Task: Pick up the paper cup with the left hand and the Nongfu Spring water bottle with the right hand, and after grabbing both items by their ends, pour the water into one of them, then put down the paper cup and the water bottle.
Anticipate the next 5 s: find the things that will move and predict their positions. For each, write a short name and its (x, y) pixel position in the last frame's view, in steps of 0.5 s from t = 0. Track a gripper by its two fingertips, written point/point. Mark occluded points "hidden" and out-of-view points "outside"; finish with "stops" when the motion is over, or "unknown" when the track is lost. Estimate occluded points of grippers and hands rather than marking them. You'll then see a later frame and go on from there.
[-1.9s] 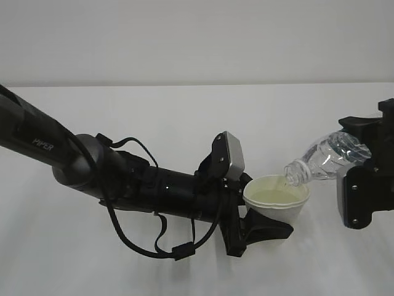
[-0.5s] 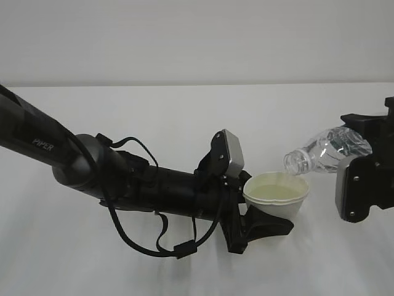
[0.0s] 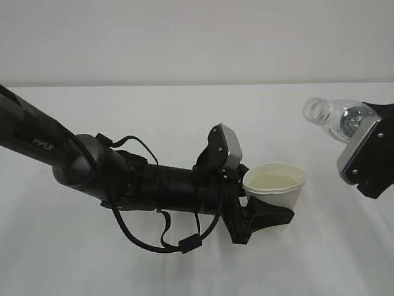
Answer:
white paper cup: (274, 192) (273, 189) (271, 185) (264, 179) (258, 175) (256, 174) (252, 171) (243, 165) (235, 159) (208, 140) (182, 128)
clear water bottle with green label: (352, 123) (370, 102) (356, 112) (337, 117) (323, 120) (316, 125) (315, 128) stops
robot's left gripper: (280, 192)/(291, 213) (279, 188)/(290, 209) (279, 184)/(290, 206) (267, 176)/(278, 197) (262, 173)/(272, 192) (262, 173)/(272, 192) (262, 173)/(272, 192) (258, 174)/(269, 194) (239, 161)/(250, 177) (210, 136)/(221, 149) (184, 126)/(196, 137)
robot's right gripper: (351, 132)/(366, 108) (350, 119)/(374, 102) (331, 142)/(354, 133) (310, 130)/(331, 125) (297, 133)/(317, 129) (293, 137)/(312, 134) (291, 138)/(315, 134) (288, 138)/(318, 133) (307, 154)/(340, 146) (321, 168)/(357, 160) (321, 170)/(356, 161)

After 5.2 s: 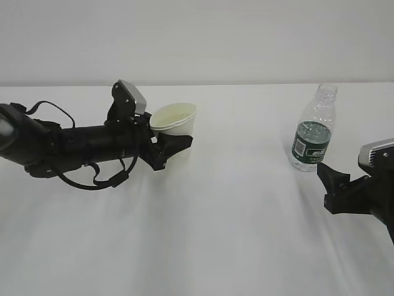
white paper cup: (175, 127) (136, 126) (116, 126) (108, 120) (102, 118) (103, 128) (103, 130) (103, 132) (103, 134) stops
robot's left gripper: (178, 127)/(189, 139) (140, 126)/(153, 135) (119, 126)/(133, 134) (110, 123)/(126, 130) (103, 118)/(119, 125) (104, 128)/(119, 134) (103, 129)/(120, 135) (101, 128)/(121, 136) (98, 127)/(121, 136) (98, 128)/(121, 136) (91, 153)/(115, 161)
robot's right gripper: (321, 170)/(356, 161) (319, 171)/(354, 162) (319, 171)/(353, 162) (319, 171)/(353, 162) (319, 170)/(353, 162) (318, 170)/(353, 162) (318, 170)/(353, 162) (318, 170)/(352, 163) (317, 171)/(351, 163) (317, 171)/(351, 163) (319, 181)/(353, 173)

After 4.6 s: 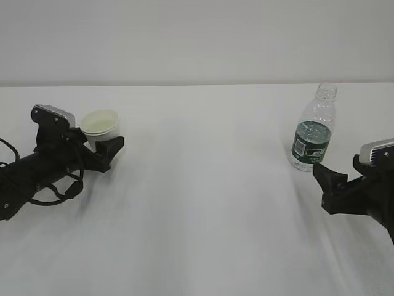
robot's left gripper: (97, 131)/(120, 140) (90, 151)/(114, 159) (87, 151)/(112, 159) (61, 158)/(90, 166) (48, 151)/(77, 156) (22, 106)/(53, 109) outside/(22, 88) outside outside stops
robot's right gripper: (317, 171)/(351, 163) (320, 183)/(354, 175) (321, 174)/(356, 167) (349, 160)/(387, 155) (369, 150)/outside (382, 122)/outside outside outside outside stops

